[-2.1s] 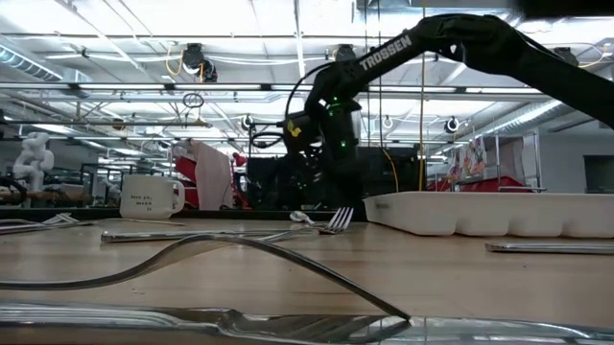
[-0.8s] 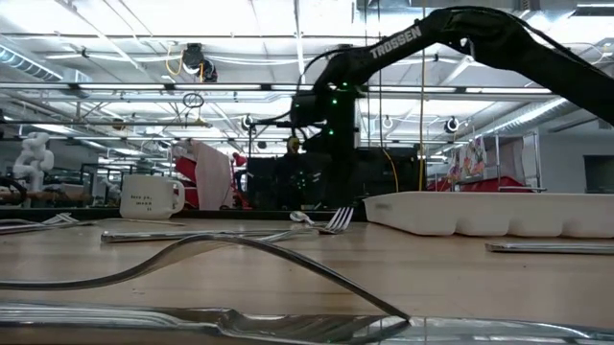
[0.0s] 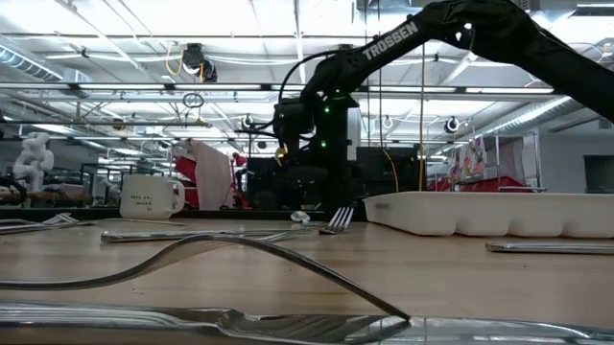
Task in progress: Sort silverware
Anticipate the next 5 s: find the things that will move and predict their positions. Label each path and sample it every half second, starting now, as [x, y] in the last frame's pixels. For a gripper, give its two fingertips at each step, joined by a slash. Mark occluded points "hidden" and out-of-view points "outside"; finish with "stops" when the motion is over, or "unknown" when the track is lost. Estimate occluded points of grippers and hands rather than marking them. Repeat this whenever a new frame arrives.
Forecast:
silver table knife: [313, 226] [294, 226] [275, 226] [267, 226] [265, 227] [263, 227] [259, 228] [254, 226] [255, 226] [255, 226] [255, 216]
silver fork: [286, 233] [293, 233] [300, 233] stops
robot's right gripper: [329, 223]/[329, 223] [282, 225]/[282, 225] [268, 159]/[268, 159] [273, 181]/[257, 176] [265, 224]/[246, 219] [266, 256]/[261, 255] [249, 208]/[249, 208] [262, 124]/[262, 124] [273, 227]/[261, 223] [258, 198]/[246, 192] [261, 235]/[249, 230]

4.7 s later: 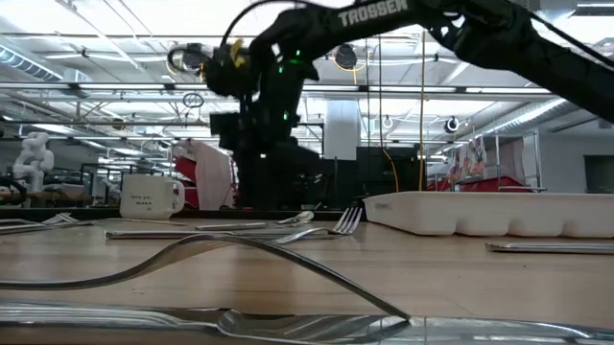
silver table knife: [255, 226] [254, 209] [254, 193] [252, 186] [245, 219] [244, 226] [243, 226] [244, 227] [253, 209] [284, 160] [362, 119]
robot's right gripper: [256, 210]/[244, 205] [264, 249]/[261, 248] [264, 239]/[264, 239] [259, 156]/[259, 156] [263, 167]/[260, 167] [253, 223]/[238, 216] [257, 251]/[248, 248] [265, 256]/[264, 256] [260, 214]/[260, 214] [296, 154]/[296, 154] [352, 105]/[352, 105]

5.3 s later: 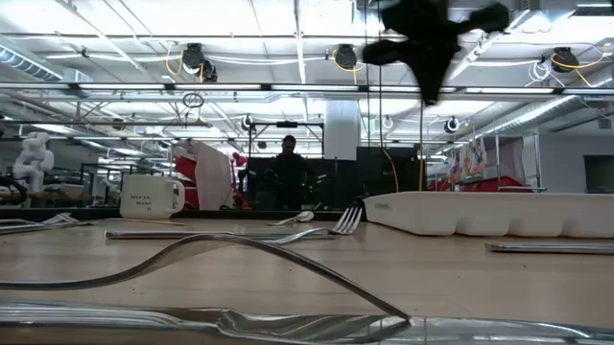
silver table knife: [428, 105] [500, 165] [497, 182] hidden hidden hidden hidden hidden hidden hidden hidden
robot's right gripper: [434, 106]/[434, 106] [507, 150]/[507, 150] [487, 170]/[487, 170] [501, 189]/[501, 189] [490, 210]/[490, 210] [489, 213]/[483, 213] [435, 150]/[426, 148] [528, 112]/[507, 129] [583, 176]/[550, 200] [574, 218]/[546, 229] [612, 283]/[573, 278]

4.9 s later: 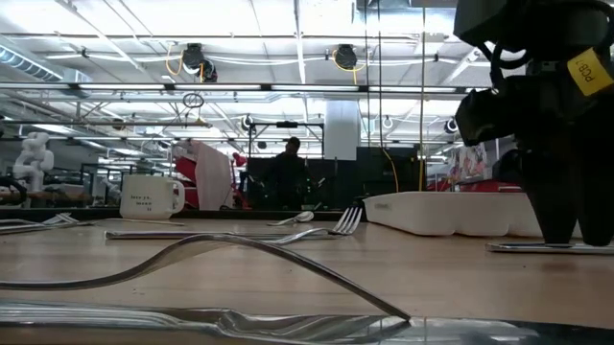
curved silver utensil: [590, 248] [584, 238] [579, 227] [541, 159] [497, 127] [481, 156] [502, 184] [500, 192] [498, 194] hidden hidden
robot's right gripper: [605, 267]/[566, 267] [591, 285]/[588, 285] [554, 230]/[554, 230] [476, 120]/[476, 120] [471, 125]/[471, 125] [473, 142]/[473, 142] [510, 189]/[510, 189] [511, 204]/[511, 204] [512, 208]/[511, 208] [516, 211]/[505, 212] [467, 179]/[456, 178]

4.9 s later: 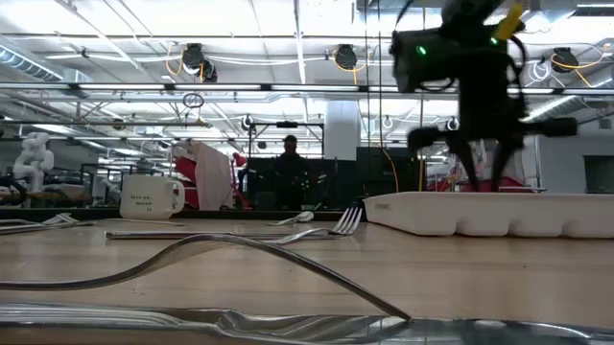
silver table knife: [35, 227] [35, 227] [35, 227] [35, 227] [35, 227] [40, 228] [53, 230] [210, 229] [343, 225] [349, 225] [349, 225]
silver table knife: [223, 236] [223, 236] [223, 236] [223, 236] [223, 236] [223, 236] [223, 236] [264, 236] [283, 236] stops
robot's left gripper: outside outside [135, 43]/[135, 43] [52, 146]/[52, 146] outside outside [43, 235]/[43, 235] [189, 220]/[189, 220] [234, 149]/[234, 149] [221, 40]/[221, 40] [207, 38]/[207, 37]
robot's right gripper: [490, 198]/[479, 198] [293, 26]/[294, 29] outside/[318, 1] outside outside [367, 7]/[367, 7] [377, 3]/[377, 3] outside [362, 57]/[362, 59] [337, 193]/[350, 194] [339, 222]/[353, 222]

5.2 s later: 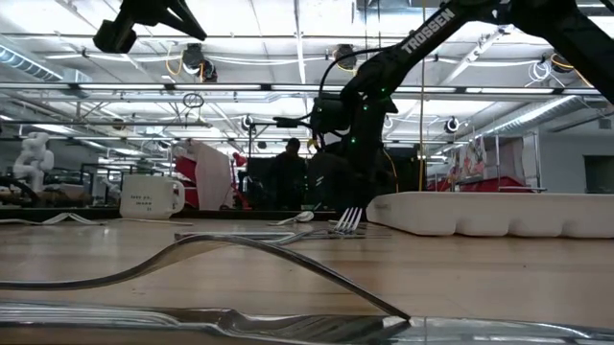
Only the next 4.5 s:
silver table knife: [349, 225] [352, 225] [351, 225] [337, 225] [328, 225] [328, 225] [326, 216] [319, 193] [313, 170] [343, 127]
silver spoon: [292, 219] [292, 219] [290, 219] [283, 219] stops
robot's left gripper: [205, 41]/[206, 39] [205, 41]/[206, 40] [206, 42]/[207, 41] [203, 45]/[204, 44] [204, 46]/[205, 45] [203, 45]/[204, 44] [195, 54]/[196, 52] [79, 100]/[80, 100] [44, 119]/[44, 119] [35, 142]/[35, 142]
robot's right gripper: [344, 221]/[356, 222] [347, 241]/[359, 242] [350, 238]/[350, 238] [302, 184]/[302, 184] [312, 198]/[319, 198] [308, 219]/[318, 219] [325, 247]/[326, 247] [310, 227]/[311, 227] [302, 170]/[302, 170] [342, 129]/[342, 129]

